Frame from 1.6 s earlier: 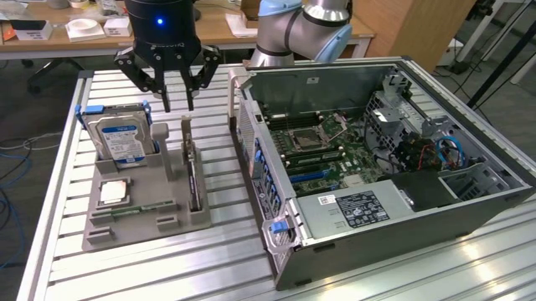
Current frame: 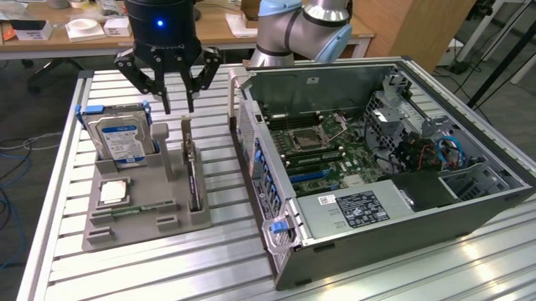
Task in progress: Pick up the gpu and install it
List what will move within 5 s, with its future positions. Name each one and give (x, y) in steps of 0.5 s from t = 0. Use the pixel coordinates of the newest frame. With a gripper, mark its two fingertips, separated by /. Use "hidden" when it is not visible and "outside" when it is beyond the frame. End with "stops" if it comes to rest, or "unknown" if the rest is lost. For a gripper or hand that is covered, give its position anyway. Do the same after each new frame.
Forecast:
gripper: (191, 110)/(170, 112) (191, 112)/(170, 114) (191, 114)/(170, 115) (192, 115)/(170, 117) (192, 117)/(170, 118) (192, 118)/(170, 120) (192, 119)/(171, 121) (193, 121)/(171, 122) stops

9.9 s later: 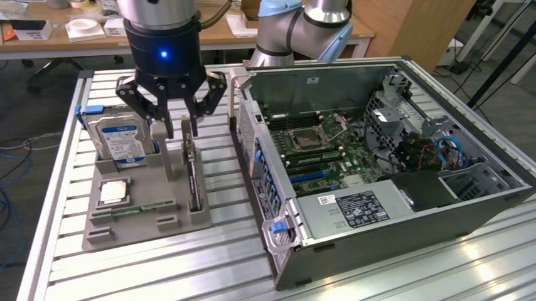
gripper: (194, 134)/(173, 136) (195, 136)/(173, 138) (195, 138)/(173, 140) (195, 140)/(174, 142) (195, 141)/(174, 143) (196, 143)/(174, 145) (196, 145)/(175, 147) (196, 146)/(175, 148) (196, 148)/(175, 150) stops

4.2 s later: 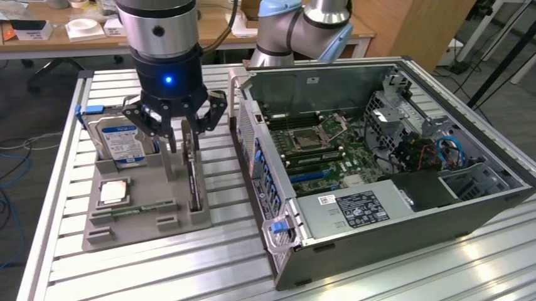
gripper: (196, 148)/(176, 150) (196, 150)/(176, 152) (197, 151)/(176, 153) (197, 152)/(176, 154) (197, 154)/(177, 156) (197, 155)/(177, 157) (197, 157)/(177, 159) (198, 158)/(177, 160) stops

